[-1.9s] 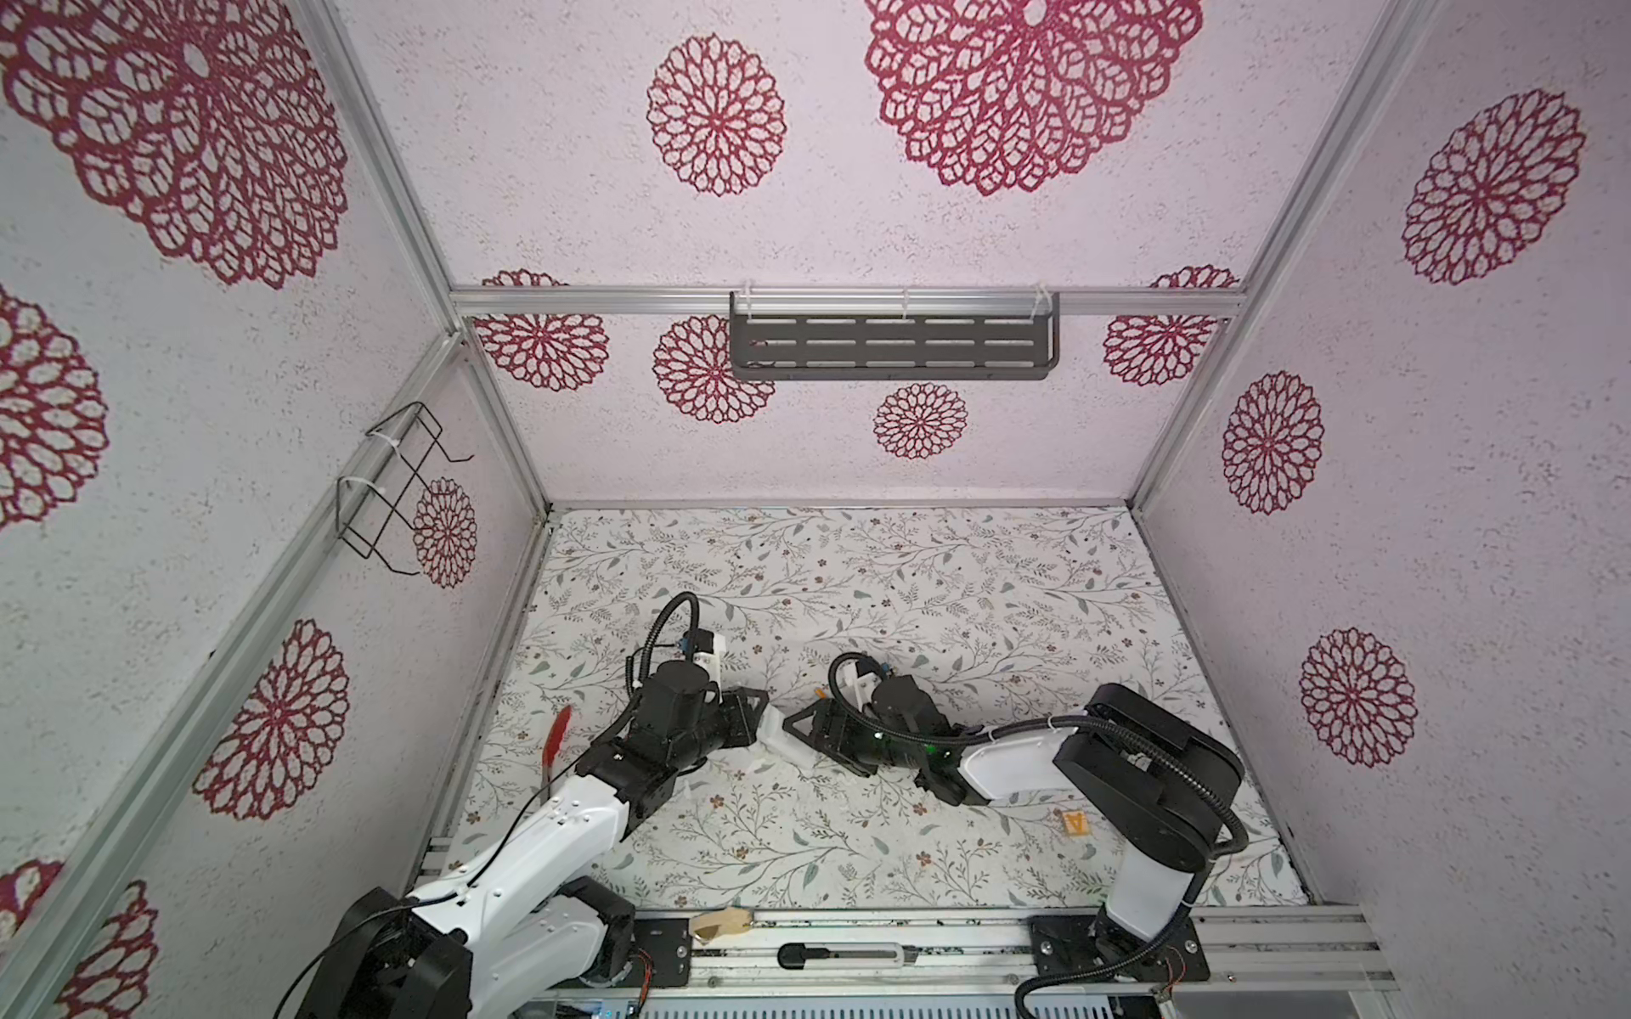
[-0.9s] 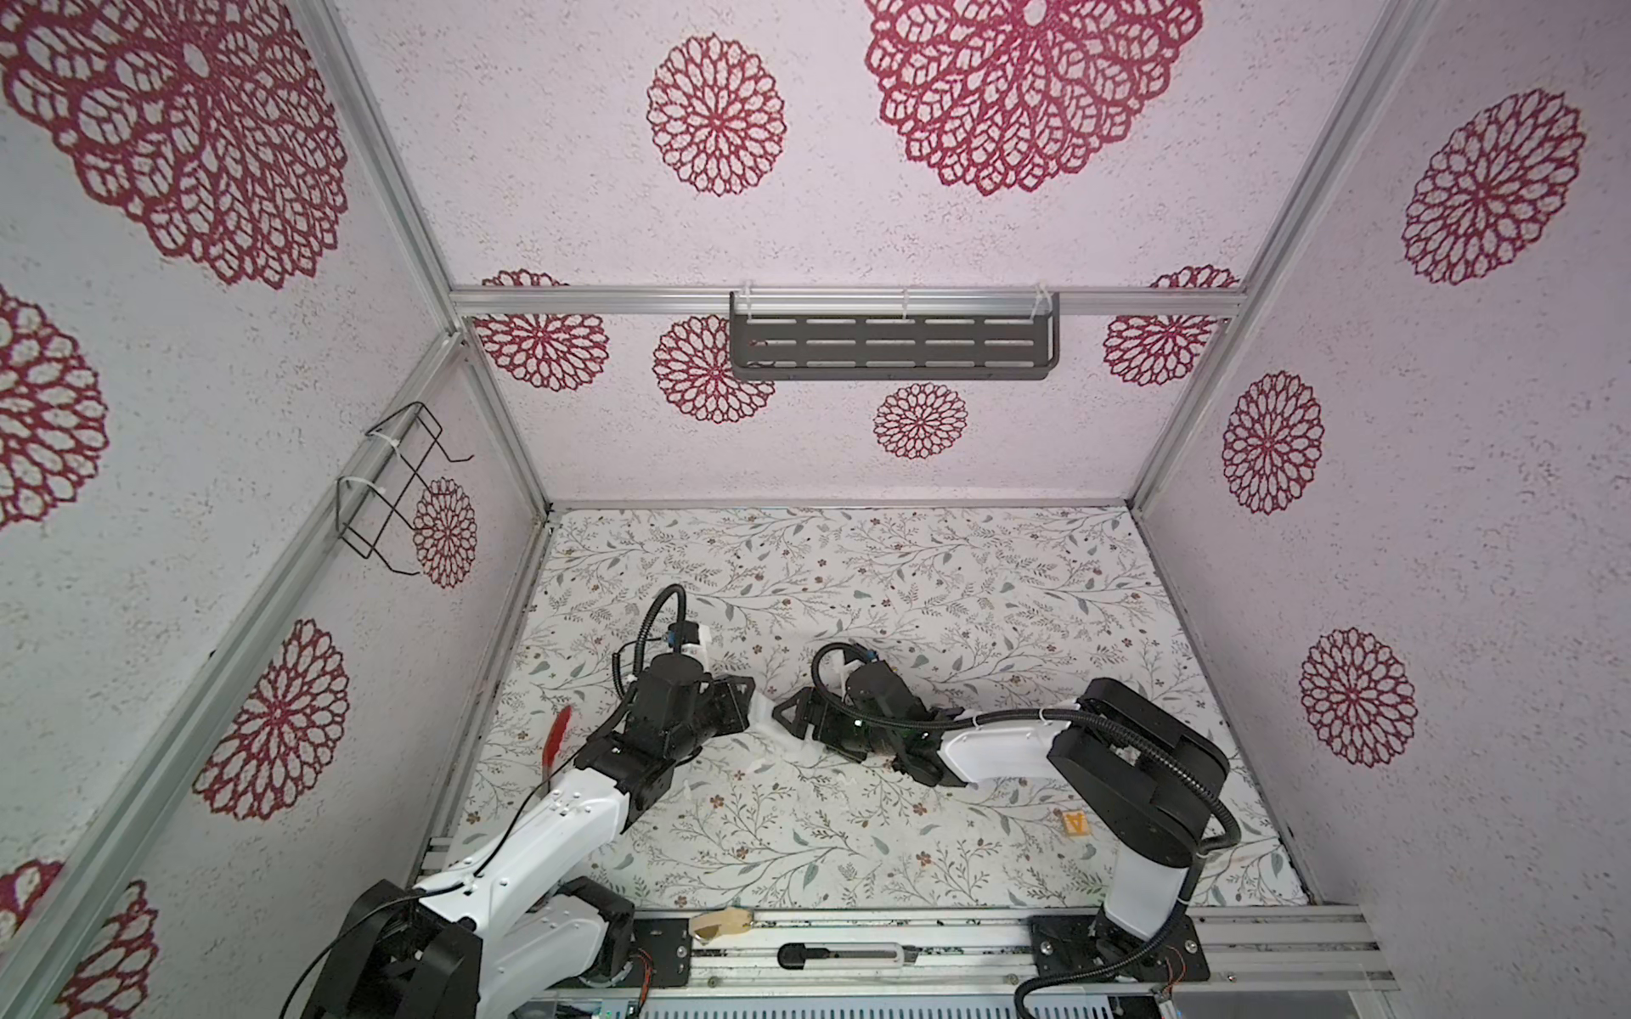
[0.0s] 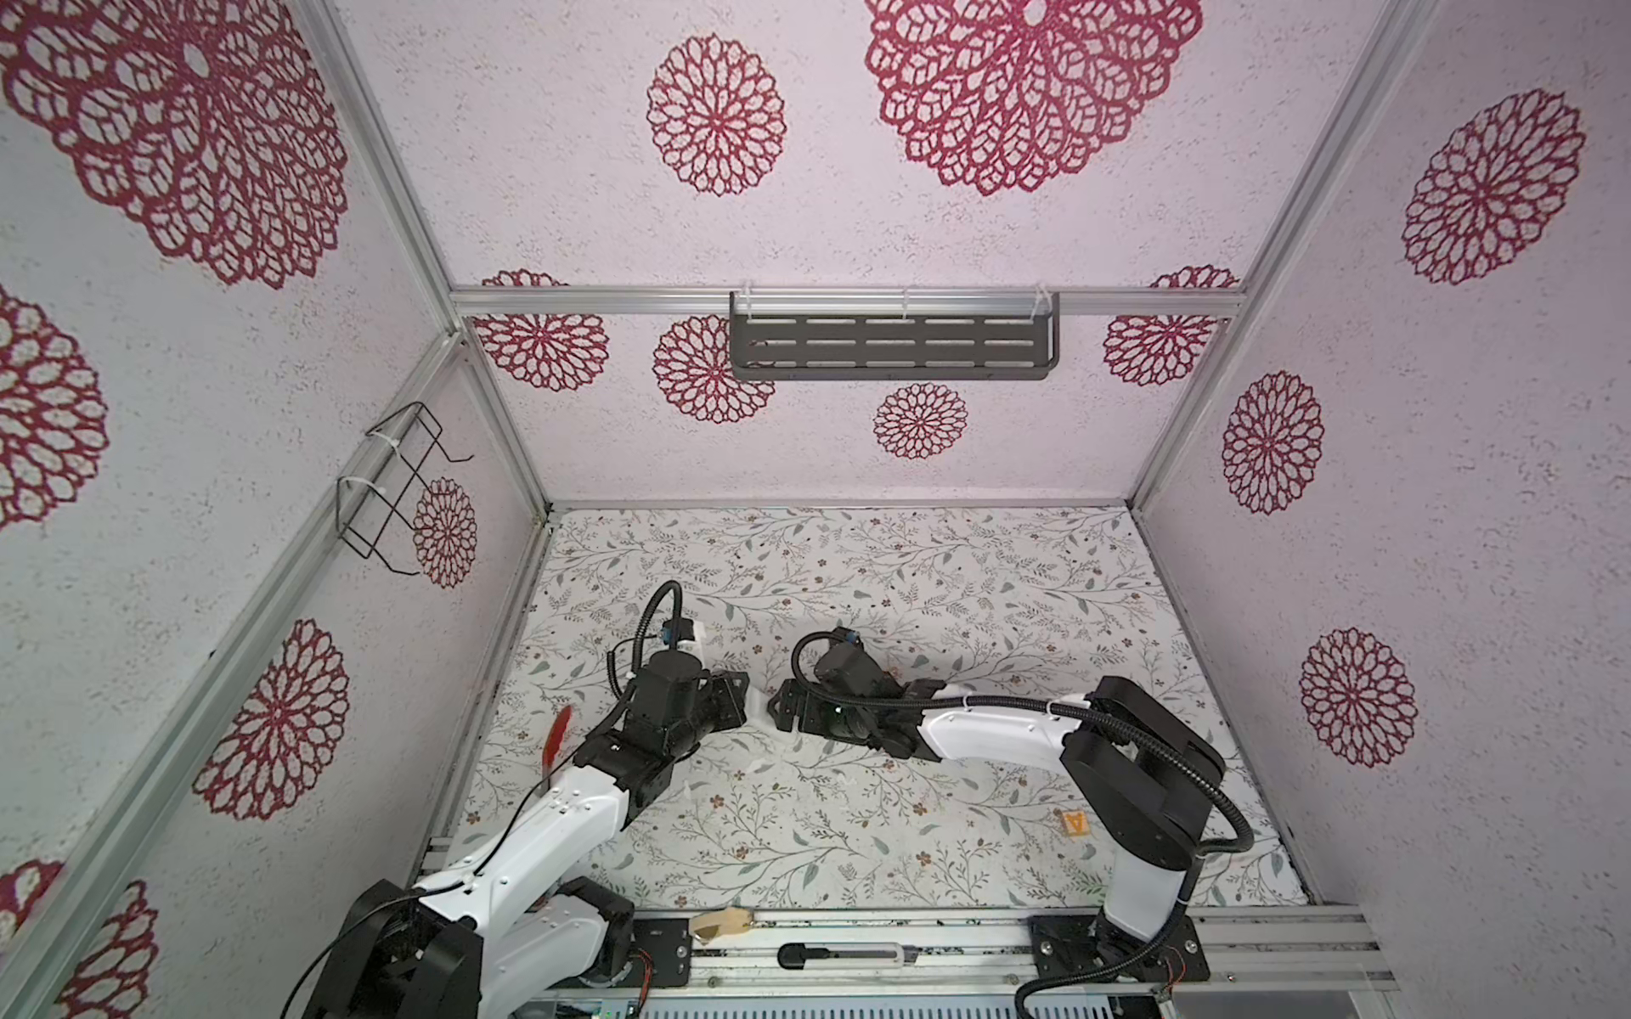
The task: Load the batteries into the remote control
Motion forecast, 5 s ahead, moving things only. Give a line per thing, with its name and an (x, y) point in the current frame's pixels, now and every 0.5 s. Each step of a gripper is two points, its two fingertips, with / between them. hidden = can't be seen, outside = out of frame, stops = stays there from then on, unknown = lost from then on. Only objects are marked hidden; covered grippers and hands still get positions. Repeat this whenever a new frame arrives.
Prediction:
robot's right gripper: (771, 713)/(824, 723) (777, 714)/(833, 716) (792, 718)/(850, 717) (807, 722)/(866, 720) (831, 713)/(891, 713) (828, 714)/(885, 709) (810, 727)/(863, 719) (808, 730)/(860, 718) (813, 732)/(865, 717) (858, 709)/(911, 695) (874, 673)/(918, 664)

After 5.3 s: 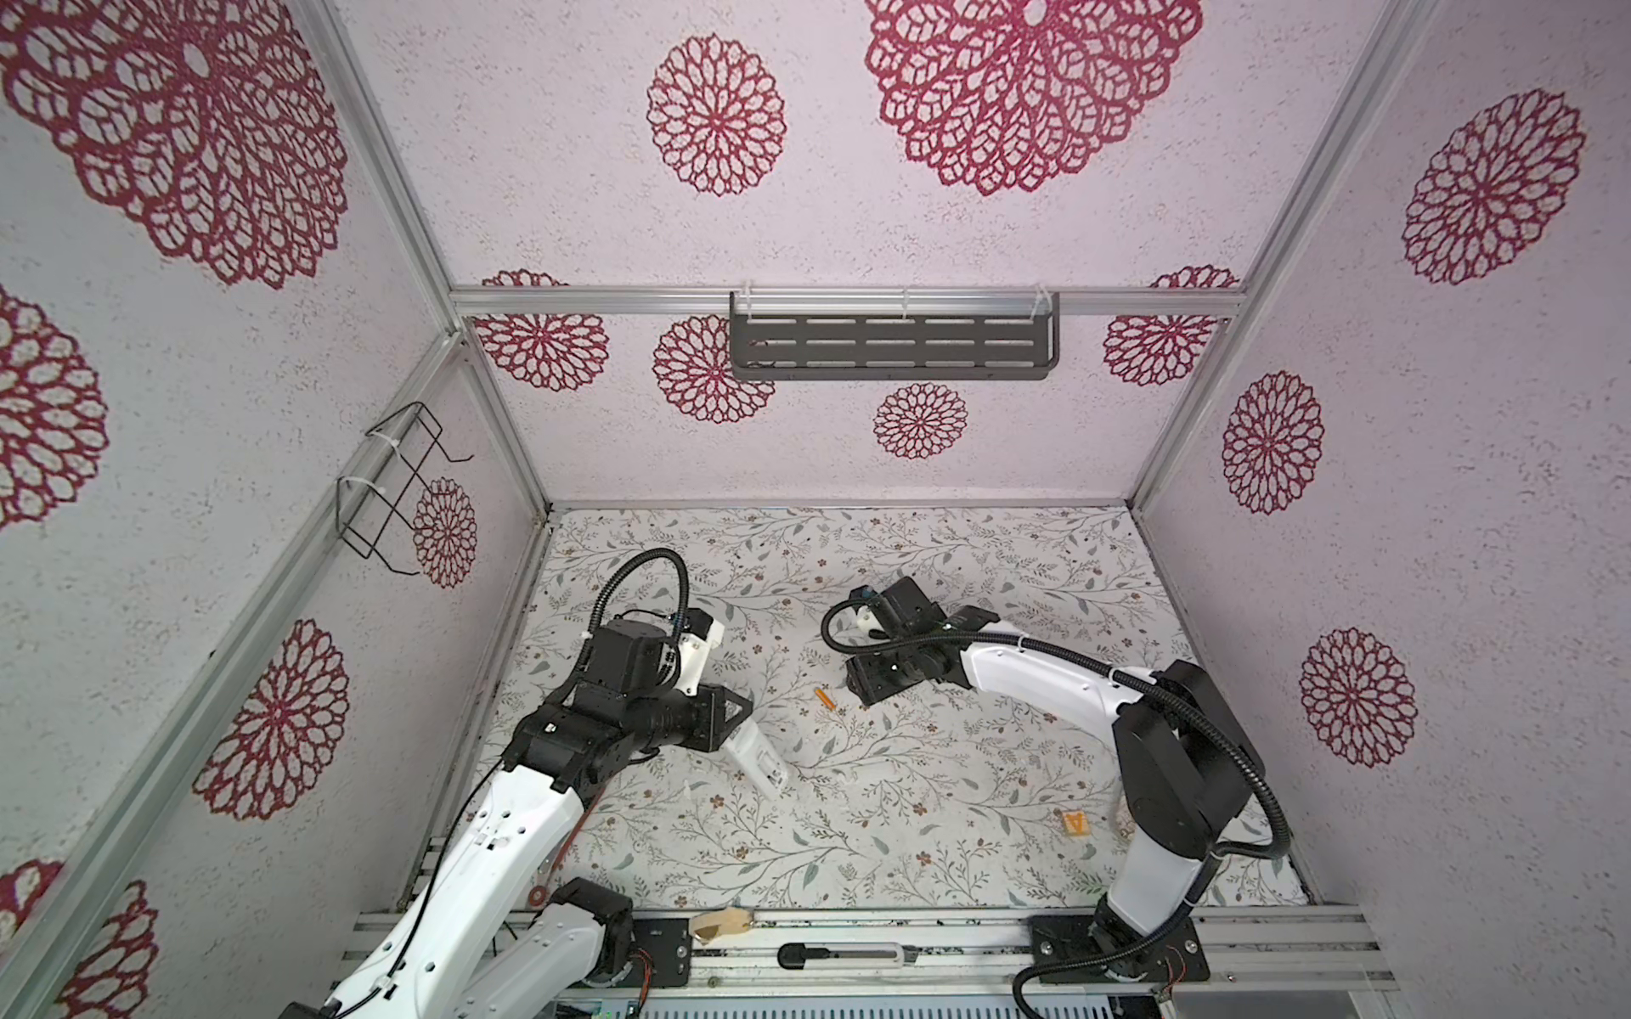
white remote control: (749, 749) (747, 748) (746, 747) (744, 746) (744, 746) (738, 742) (748, 732) (761, 720) (770, 713) stops
orange battery: (826, 698) hidden hidden hidden hidden (833, 698) (826, 711) (816, 727) stops
robot's left gripper: (739, 706)/(751, 708) (735, 706)/(747, 707) (733, 705)/(745, 706) (732, 704)/(745, 706) (732, 704)/(744, 706) (727, 701)/(739, 702) (734, 698)/(744, 698) (737, 677)/(744, 675) stops
robot's right gripper: (850, 684)/(884, 669) (830, 703)/(853, 685) (825, 709)/(842, 694) (823, 707)/(834, 696) (824, 707)/(831, 701) (835, 710)/(839, 706) (833, 736)/(837, 731) (822, 753)/(825, 747) (821, 746)/(825, 741) stops

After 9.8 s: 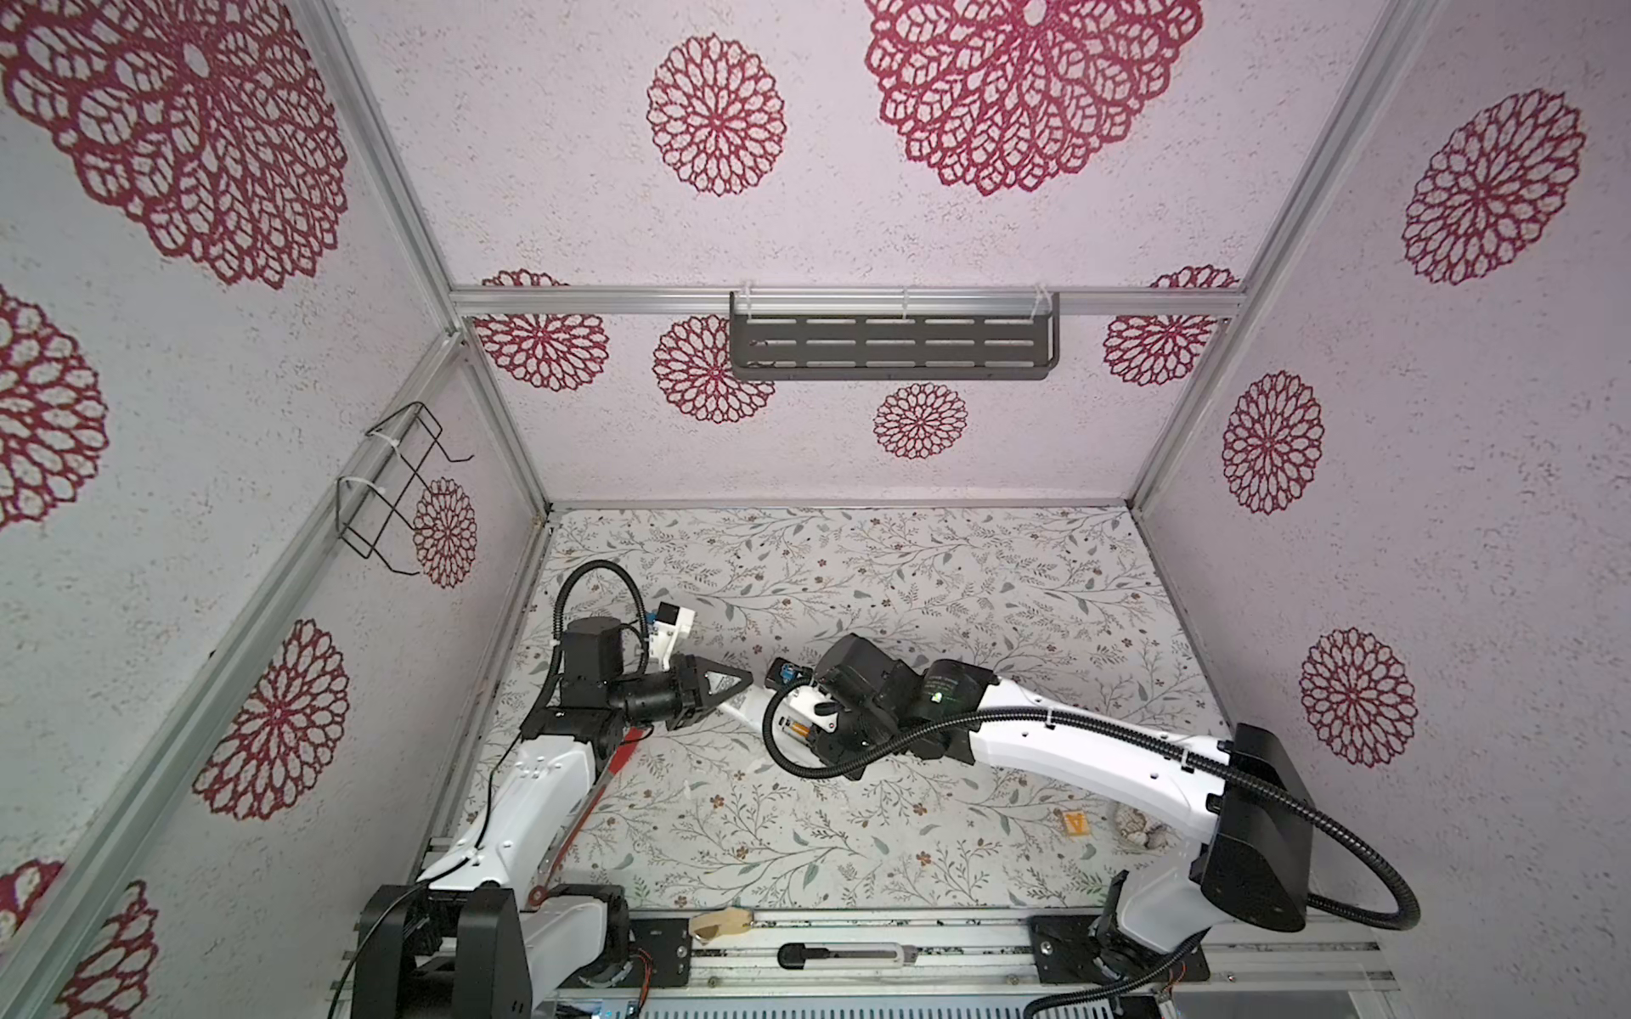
robot's right gripper: (812, 738)/(816, 730) (815, 731)/(818, 725) (815, 723)/(818, 719) (810, 717)/(812, 713) (814, 719)/(818, 710) (852, 671)/(885, 650) (883, 680)/(917, 675) (866, 673)/(899, 663) (857, 680)/(886, 666) (864, 693)/(892, 678) (862, 685)/(896, 680)

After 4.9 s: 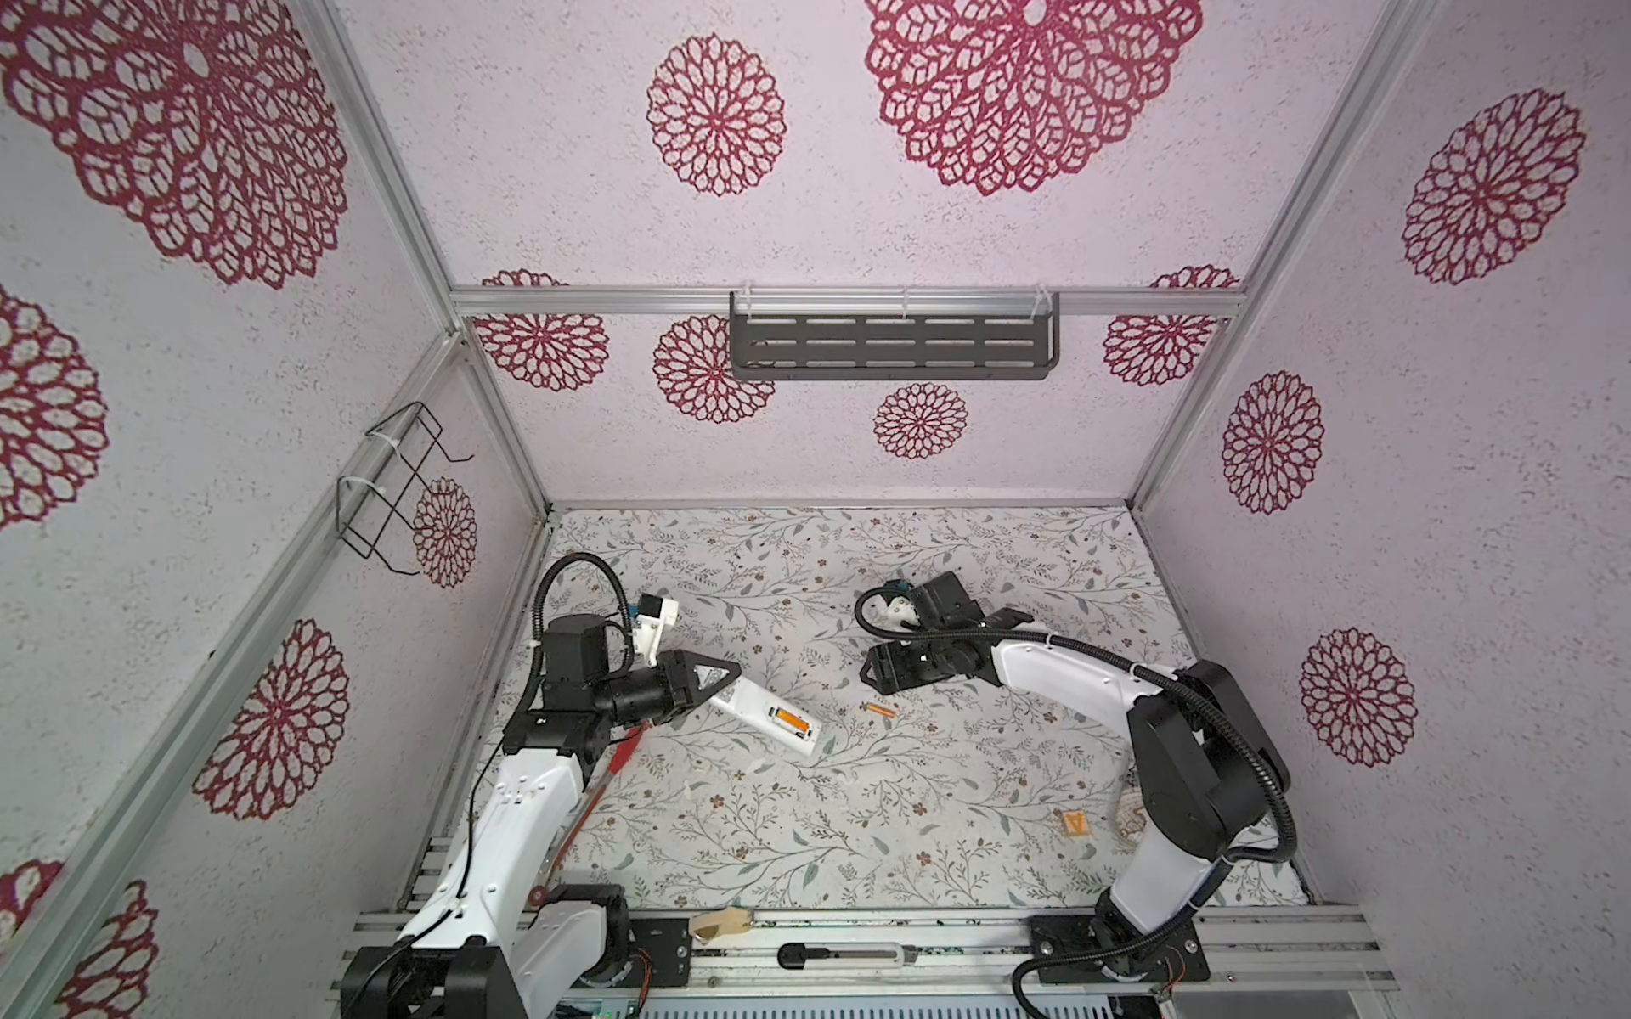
robot's right gripper: (863, 676)/(897, 668) (836, 750)/(874, 748) (850, 727)/(892, 728) (850, 701)/(893, 701) (860, 684)/(905, 679) (862, 652)/(903, 649) (860, 634)/(895, 631) (865, 631)/(890, 626) (887, 707)/(907, 689) (881, 728)/(918, 702) (892, 736)/(940, 743)

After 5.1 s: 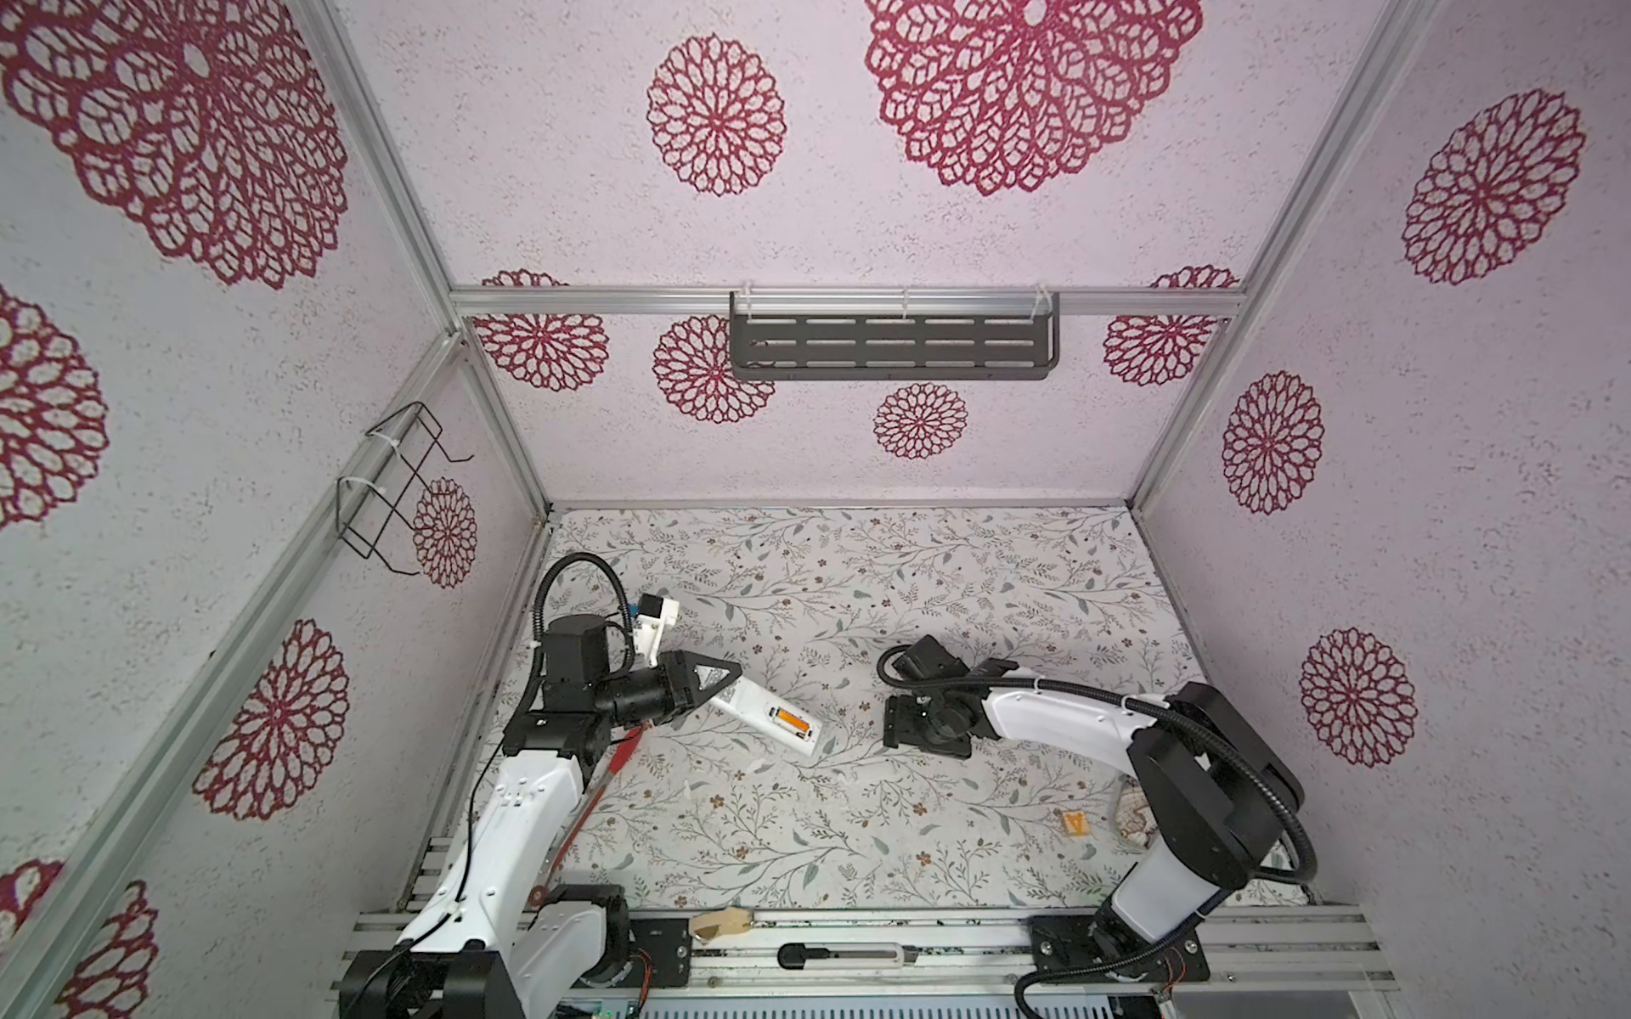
white remote control: (762, 711) (762, 711) (762, 711) (762, 711) (762, 711) (762, 711) (764, 711) (782, 722) stops
orange battery: (790, 721) (790, 721) (790, 721) (790, 721) (790, 721) (790, 721) (792, 723) (812, 737) (822, 740) (823, 739) hidden
orange battery: hidden hidden hidden hidden hidden hidden hidden (838, 703) hidden (818, 734) hidden
robot's left gripper: (734, 674)/(740, 670) (734, 673)/(739, 669) (734, 673)/(739, 669) (734, 673)/(739, 668) (734, 673)/(739, 669) (734, 673)/(739, 669) (736, 675)/(741, 671) (760, 685)/(764, 681) stops
robot's right gripper: (887, 733)/(935, 742) (875, 705)/(913, 719) (883, 698)/(897, 699) (879, 704)/(888, 701) (874, 702)/(886, 698) (875, 701)/(882, 699) (877, 684)/(882, 681) (826, 680)/(830, 675) (815, 713)/(817, 706) (806, 731)/(808, 724) (807, 738)/(809, 732)

